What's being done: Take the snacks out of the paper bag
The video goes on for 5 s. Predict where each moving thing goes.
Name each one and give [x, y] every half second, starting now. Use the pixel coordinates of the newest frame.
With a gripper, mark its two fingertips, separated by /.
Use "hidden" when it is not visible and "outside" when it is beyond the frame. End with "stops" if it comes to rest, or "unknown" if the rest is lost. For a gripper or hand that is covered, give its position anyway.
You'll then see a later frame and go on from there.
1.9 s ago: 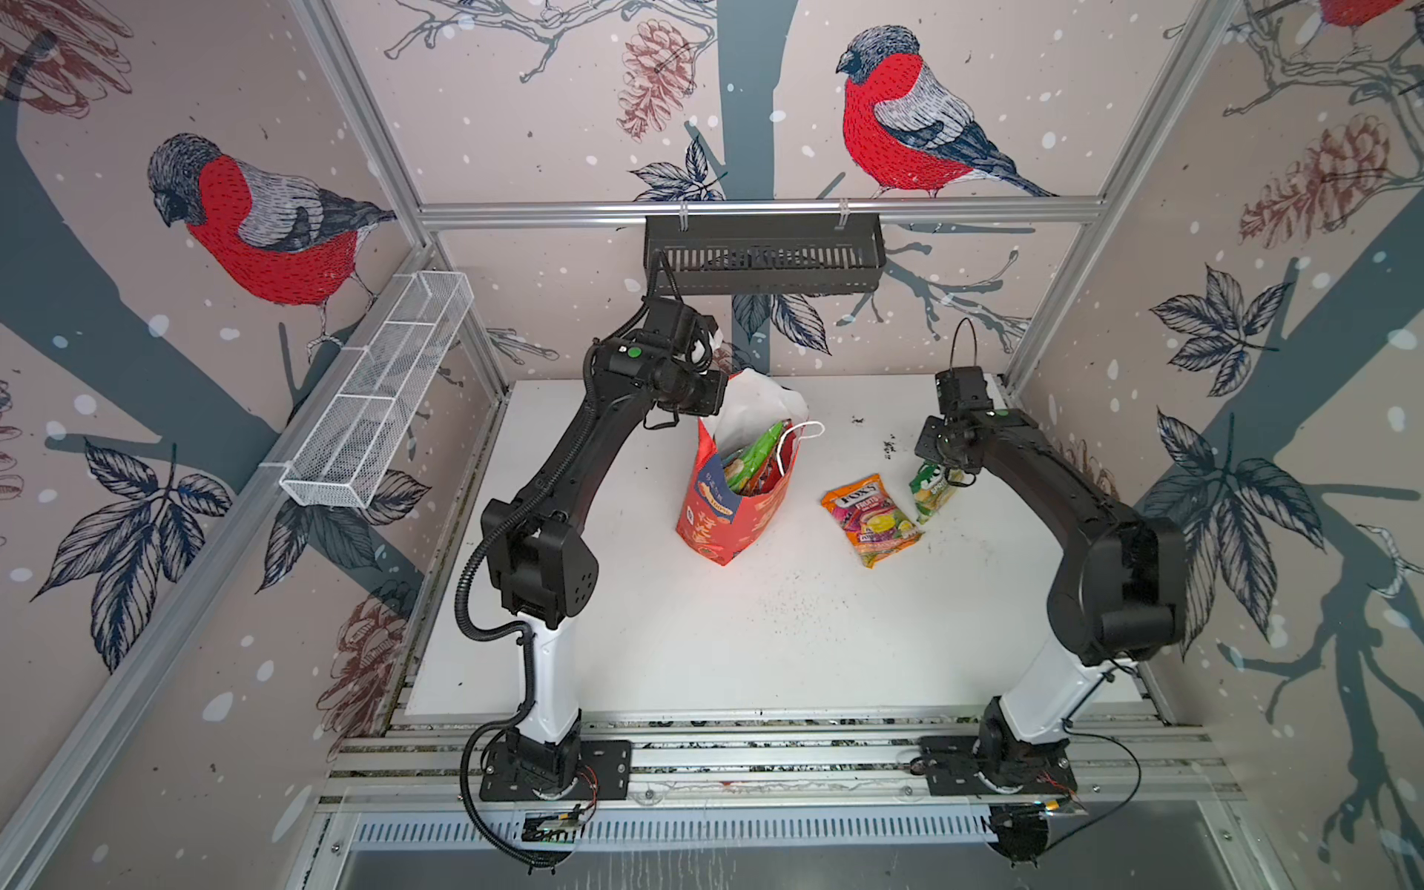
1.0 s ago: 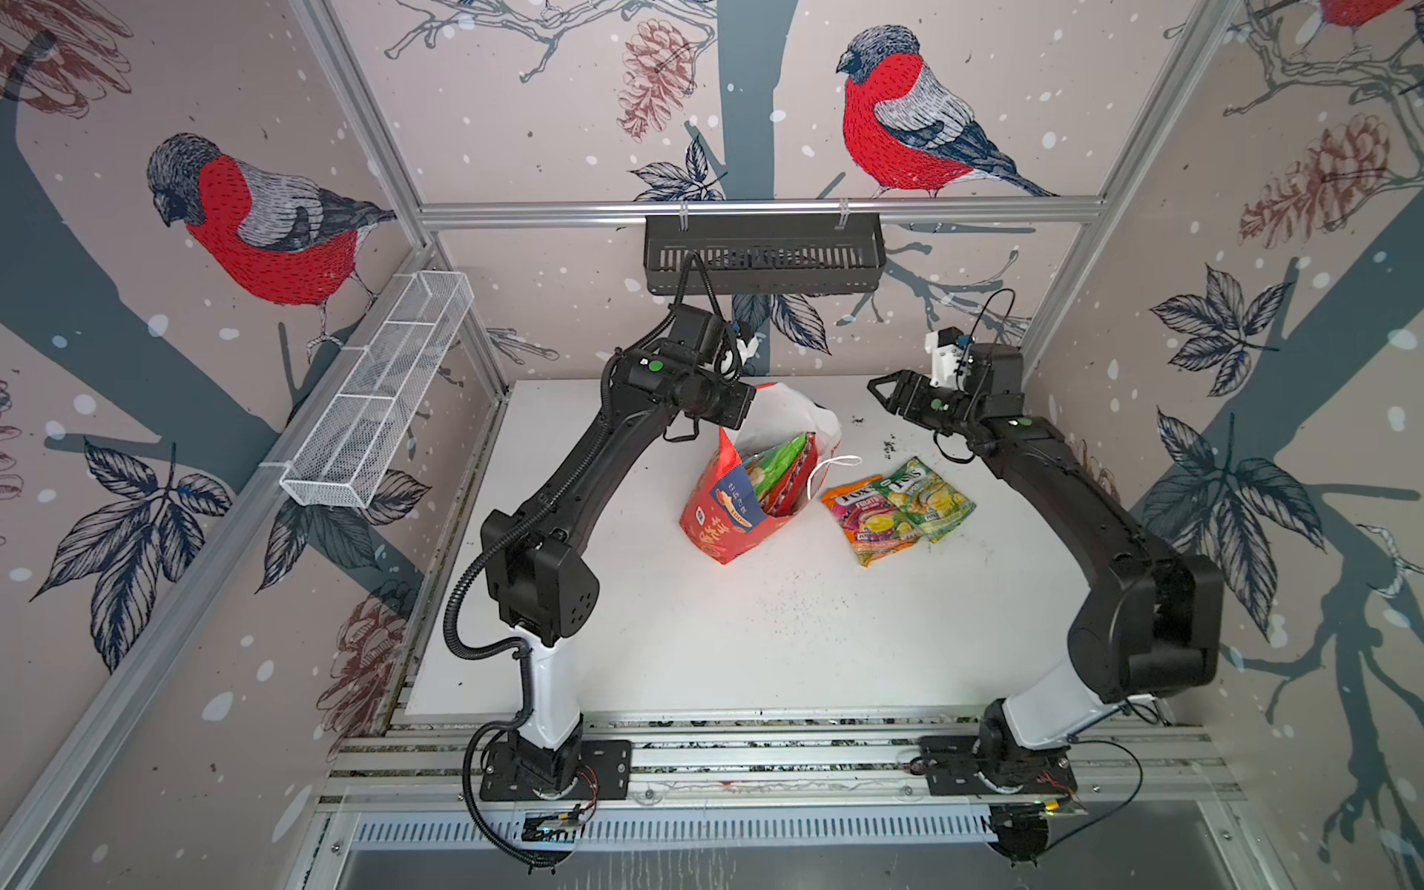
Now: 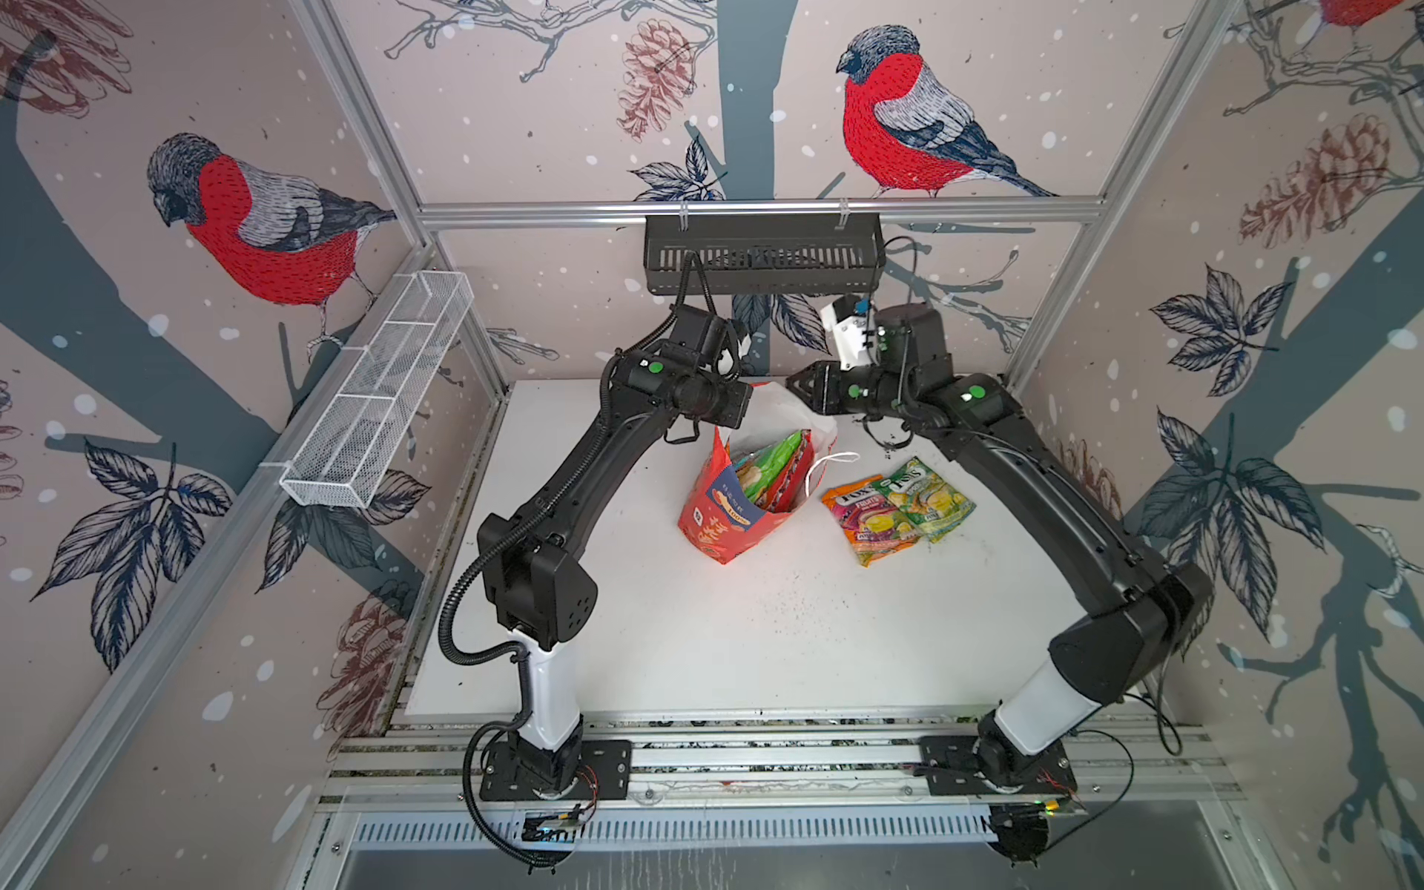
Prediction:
green chips bag: [768, 469] [766, 476] [765, 478] [765, 478] [765, 478] [765, 478] [769, 477] [768, 472] [766, 461] [768, 450] [766, 431]
robot's right gripper: [787, 382]/[798, 382] [763, 455]/[774, 456] [772, 467]/[787, 470] [771, 464]/[787, 467] [771, 467]/[788, 470] [779, 468]/[783, 468] [787, 457]/[787, 457] [774, 444]/[774, 444] [779, 428]/[779, 428] [776, 407]/[776, 407] [777, 373]/[777, 373]

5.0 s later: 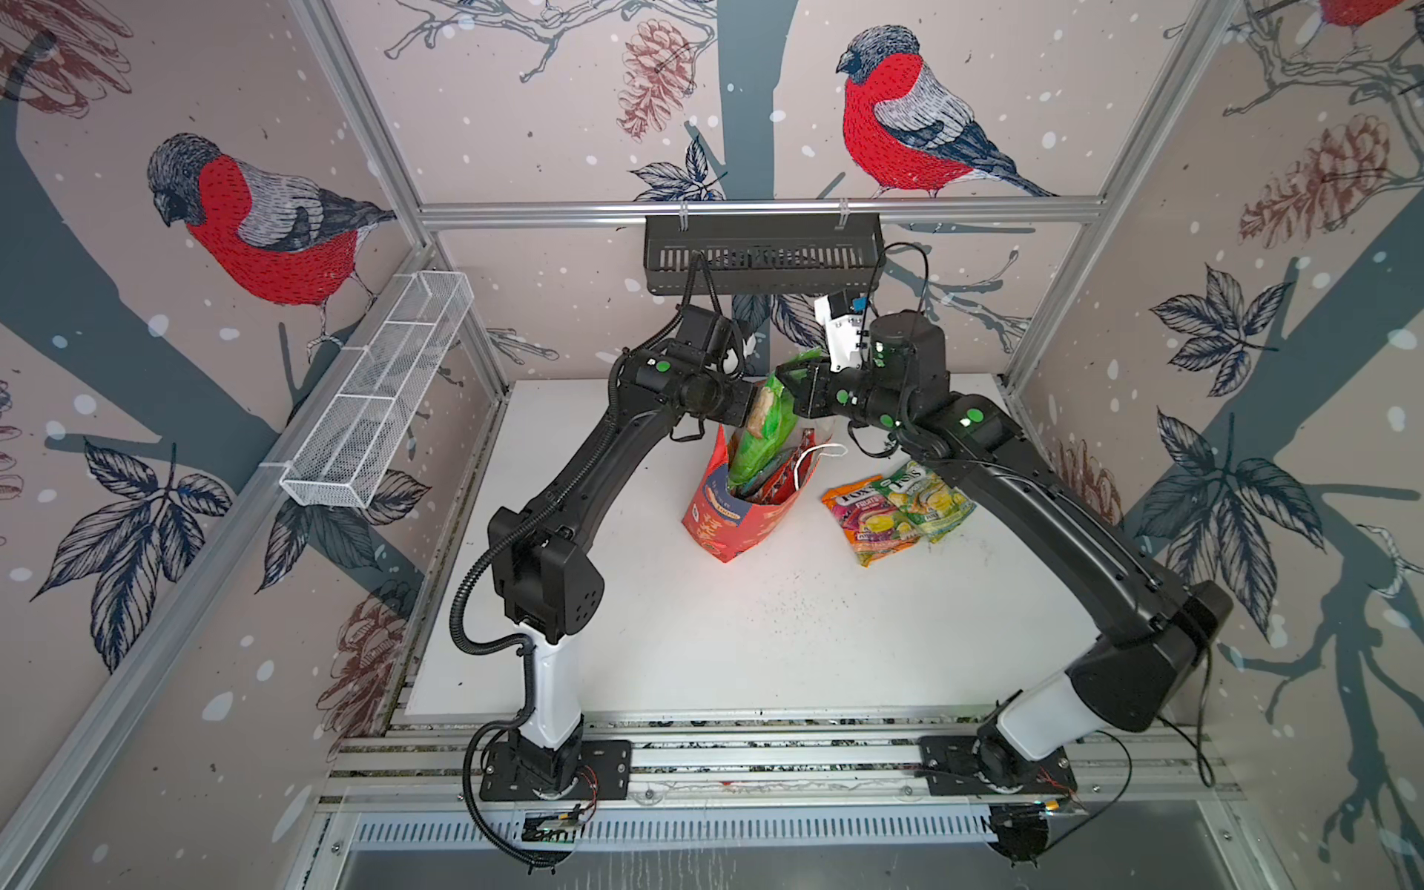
green chips bag: [765, 429] [783, 398] [867, 363] [899, 376] [854, 419] [833, 436] [842, 445] stops
robot's right gripper: [778, 371]/[778, 371] [805, 338]/[805, 338] [896, 300]/[896, 300] [923, 325]/[923, 325] [860, 369]/[860, 369] [850, 401]/[850, 401] [890, 429]/[890, 429] [886, 427]/[886, 427] [875, 454]/[877, 454] [873, 428]/[893, 430] [837, 384]/[856, 387]

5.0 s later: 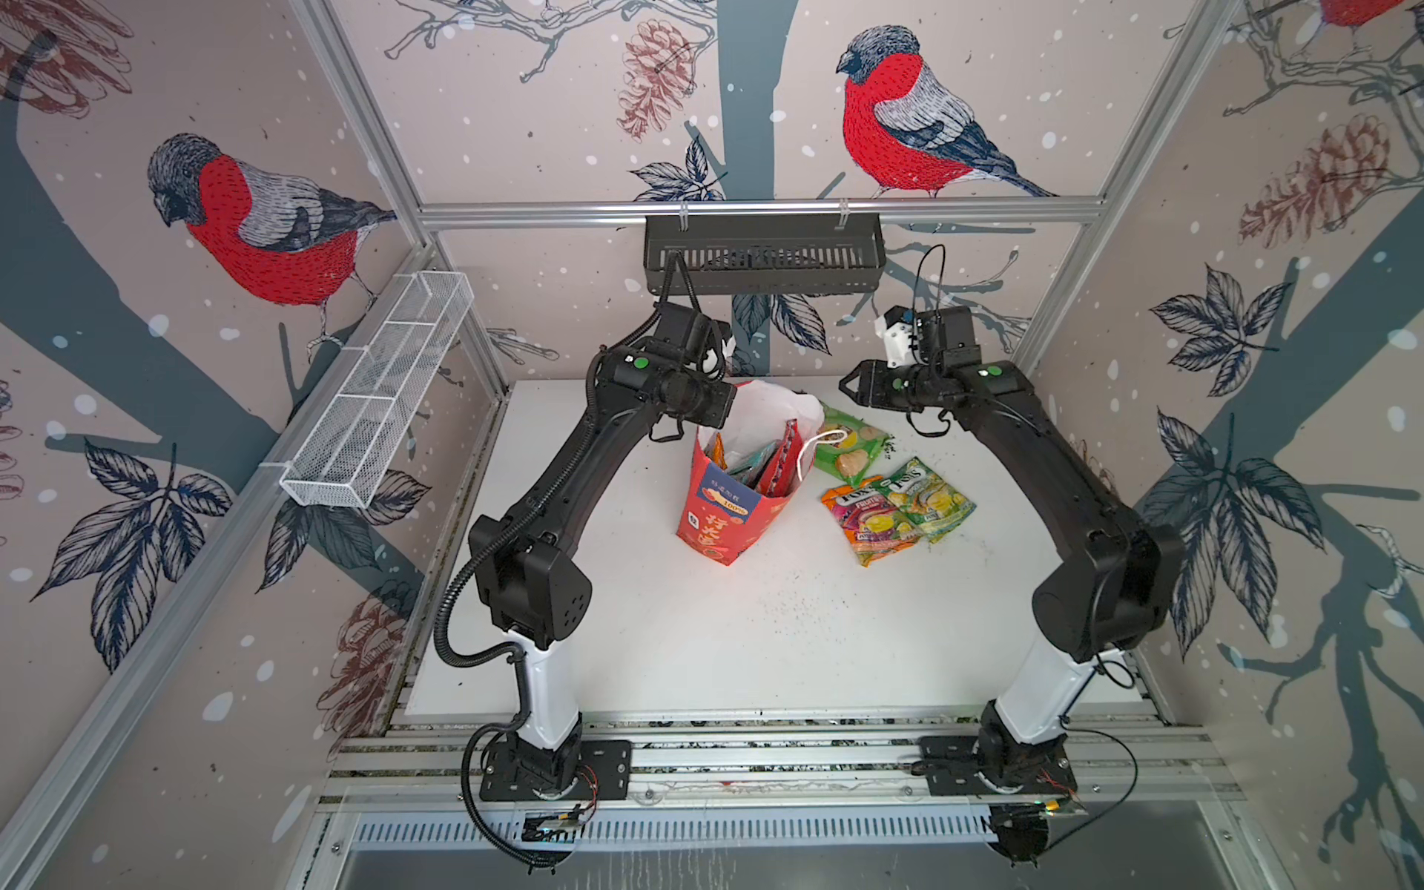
robot's right gripper: [841, 386]/[861, 389] [775, 363]/[792, 362] [769, 459]/[785, 457] [778, 470]/[800, 471] [775, 464]/[799, 467] [781, 464]/[799, 466] [788, 462]/[788, 462] [778, 447]/[778, 447] [772, 430]/[772, 430] [770, 422]/[770, 422] [768, 411]/[768, 411]

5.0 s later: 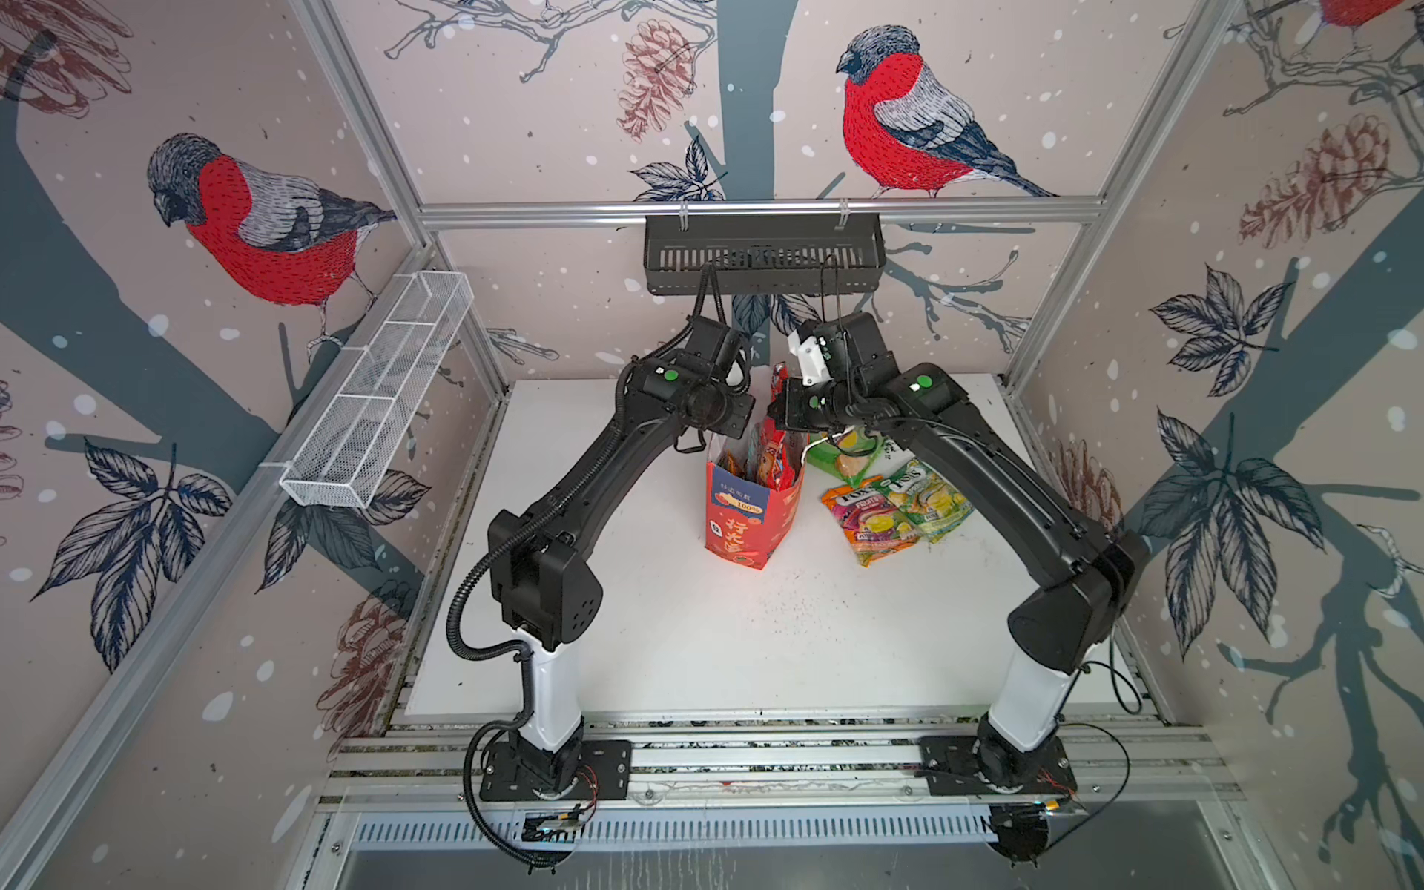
red cookie bag: [774, 443] [774, 431] [773, 415] [776, 394] [786, 364] [822, 343] [892, 334] [899, 447] [841, 576] [831, 591] [831, 602]
robot's right gripper: [768, 411]/[768, 411] [769, 395]/[769, 395] [777, 373]/[777, 373] [779, 349]/[779, 349] [794, 304]/[794, 304] [826, 267]/[826, 267] [911, 259]/[911, 259] [921, 397]/[921, 397] [846, 522]/[846, 522] [857, 542]/[857, 542] [866, 582]/[866, 582]

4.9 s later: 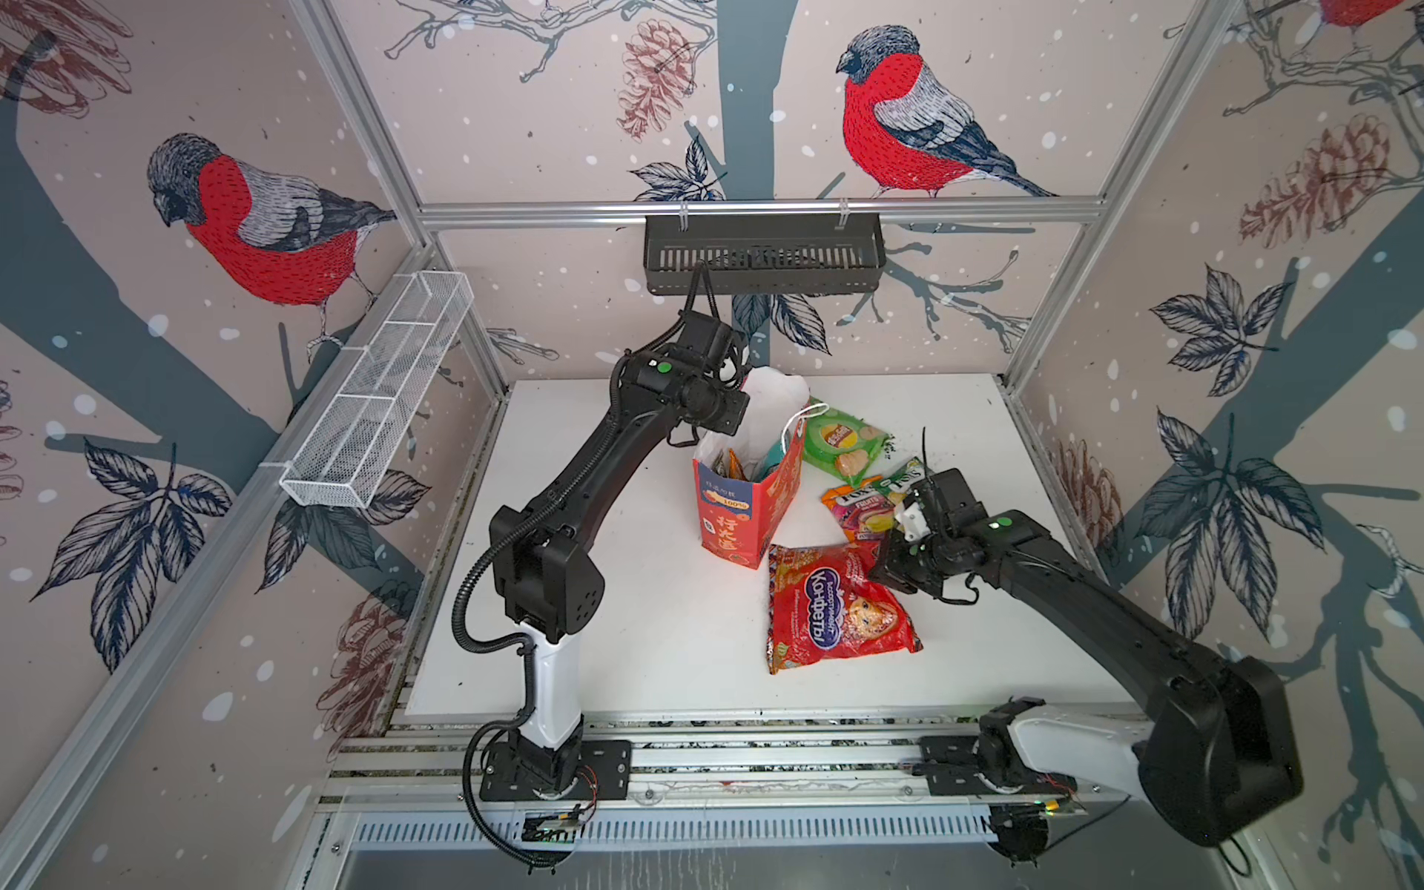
red paper bag: [750, 467] [743, 467] [740, 467] [737, 464] [729, 457] [724, 444] [728, 444] [732, 446] [740, 447] [750, 454] [754, 460]
small dark green snack packet: hidden hidden hidden hidden hidden [716, 443] [724, 450] hidden [736, 463] [742, 472] [745, 476]
robot's left gripper: [731, 415]/[731, 415] [726, 415]/[726, 415] [722, 414]/[722, 414] [708, 405]/[708, 405] [698, 399]/[698, 399] [699, 388]/[699, 388] [716, 387]/[716, 387] [744, 398]/[744, 398] stops
robot's right gripper: [869, 576]/[869, 576] [837, 587]/[837, 587] [829, 504]/[851, 514] [838, 458]/[846, 463] [773, 494]/[774, 495] [752, 489]/[752, 489] [710, 482]/[711, 482] [816, 473]/[820, 476] [843, 386]/[856, 393] [852, 410]/[868, 418] [834, 414]/[853, 421]

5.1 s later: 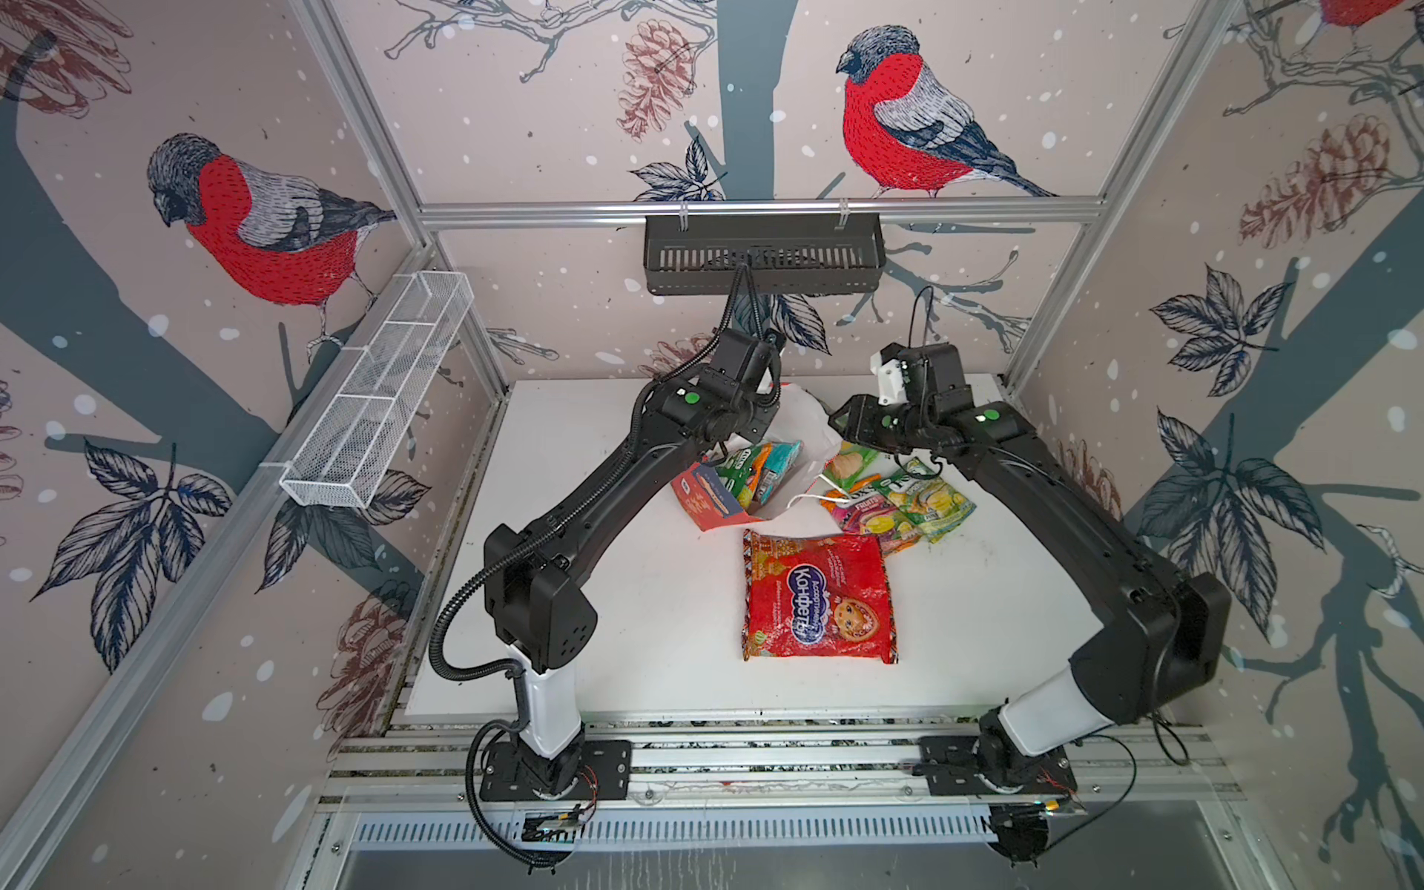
red paper bag: [754, 461] [751, 464] [741, 468] [737, 473] [735, 477] [733, 478] [732, 478] [730, 476] [730, 474] [728, 474] [717, 472]
robot's left gripper: [752, 401]/[752, 401] [753, 406]/[753, 406] [740, 398]/[740, 398] [740, 418]/[740, 418] [742, 425]/[742, 425] [741, 424]/[741, 424] [742, 422]/[742, 422] [744, 424]/[744, 424] [747, 423]/[747, 423] [744, 423]/[744, 423] [723, 420]/[723, 420]
robot's right gripper: [830, 420]/[850, 427] [825, 456]/[832, 457] [786, 470]/[789, 471] [776, 462]/[799, 468] [759, 459]/[767, 462] [726, 472]/[735, 476] [729, 484]/[739, 488] [724, 475]/[734, 479] [716, 471]/[722, 473] [720, 470]/[720, 470] [735, 465]/[735, 465]

